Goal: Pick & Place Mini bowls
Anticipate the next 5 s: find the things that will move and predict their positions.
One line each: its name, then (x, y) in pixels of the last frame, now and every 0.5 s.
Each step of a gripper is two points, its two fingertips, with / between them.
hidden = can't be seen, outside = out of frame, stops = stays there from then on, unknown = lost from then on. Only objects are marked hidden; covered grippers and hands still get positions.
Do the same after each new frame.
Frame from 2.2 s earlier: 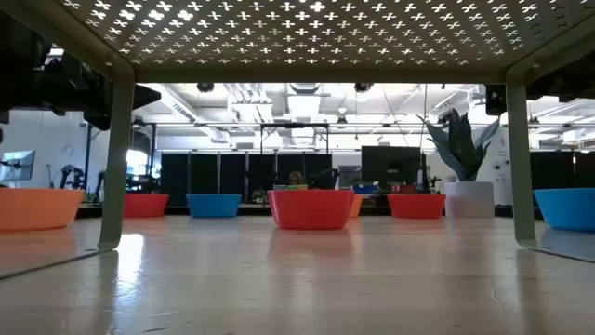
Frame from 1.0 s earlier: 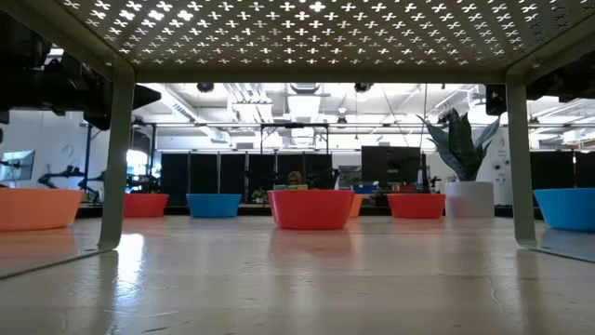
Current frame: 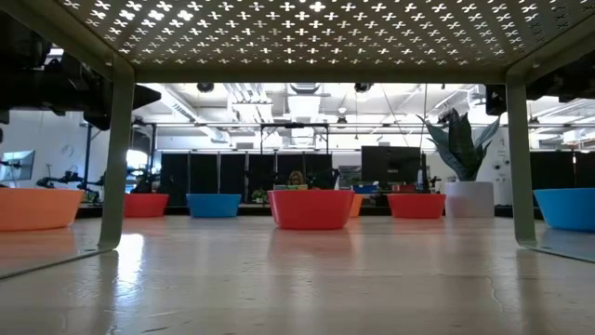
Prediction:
left gripper: (161, 96)/(159, 94) (161, 96)/(159, 94) (161, 96)/(159, 94) (149, 81)/(146, 79) (137, 63)/(133, 61) (127, 50)/(123, 49) (118, 42)/(114, 42) (118, 52)/(115, 52) (123, 75)/(119, 75) (122, 98)/(118, 97) (103, 126)/(108, 121)
right gripper: (476, 78)/(479, 76) (476, 78)/(479, 76) (476, 78)/(479, 76) (490, 65)/(494, 63) (496, 47)/(500, 46) (495, 35)/(499, 33) (497, 24)/(500, 22) (492, 19)/(496, 17) stops

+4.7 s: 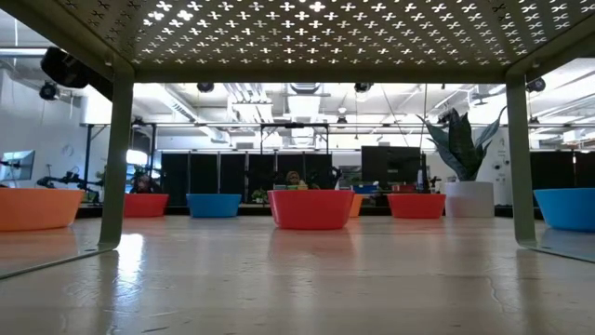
orange mini bowl: (33, 209) (33, 209) (33, 209) (33, 209) (33, 209) (32, 209) (34, 209) (44, 203) (78, 174) (112, 138) (155, 89)
left gripper: (121, 104)/(117, 103) (91, 140)/(101, 132) (86, 157)/(100, 150) (84, 172)/(100, 167) (78, 189)/(94, 184) (71, 201)/(86, 199) (69, 206)/(79, 204) (76, 199)/(78, 196) (107, 162)/(107, 159) (137, 120)/(135, 116) (172, 68)/(171, 66)

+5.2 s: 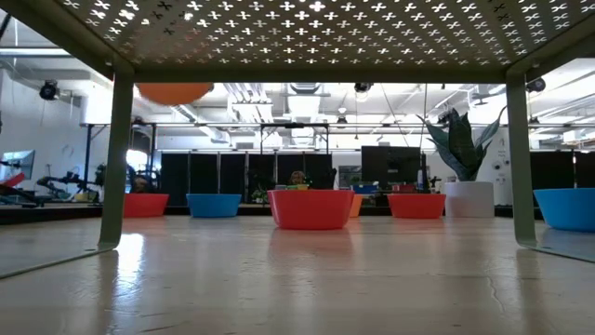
orange mini bowl: (174, 72) (169, 24) (156, 15) hidden hidden hidden hidden hidden hidden hidden hidden
left gripper: (189, 48)/(187, 47) (182, 5)/(180, 3) outside outside outside outside outside outside outside outside outside

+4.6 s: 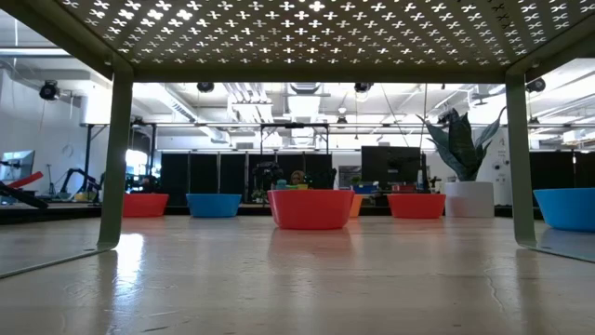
right gripper: (491, 19)/(495, 17) (491, 19)/(495, 17) (491, 19)/(495, 17) (491, 19)/(494, 17) (486, 19)/(489, 17) (464, 24)/(468, 22) (422, 50)/(427, 49) (386, 83)/(392, 86) (365, 112)/(373, 117) (353, 140)/(361, 146) (341, 167)/(350, 174)

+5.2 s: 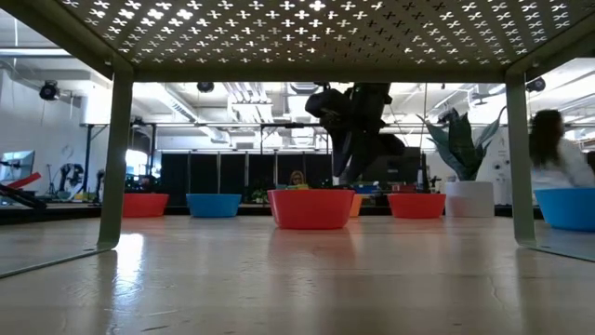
red mini bowl: (311, 209) (311, 209) (311, 209) (321, 202) (336, 112) (351, 22) hidden hidden hidden hidden hidden
right gripper: (336, 178)/(346, 185) (338, 193)/(348, 200) (338, 195)/(348, 208) (350, 194)/(352, 198) (365, 103)/(369, 107) (381, 13)/(385, 17) outside outside outside outside outside

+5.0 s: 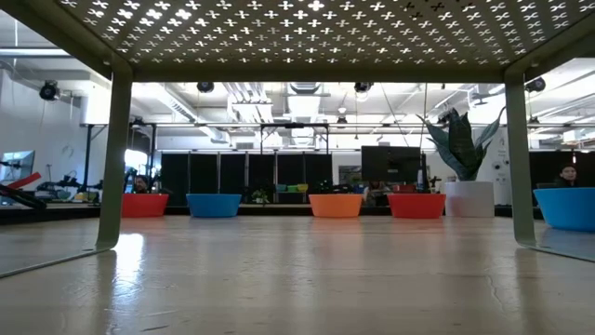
right gripper: outside outside outside outside outside outside outside (521, 54)/(534, 54) (531, 90)/(545, 90) (547, 149)/(563, 151) (562, 197)/(575, 199)

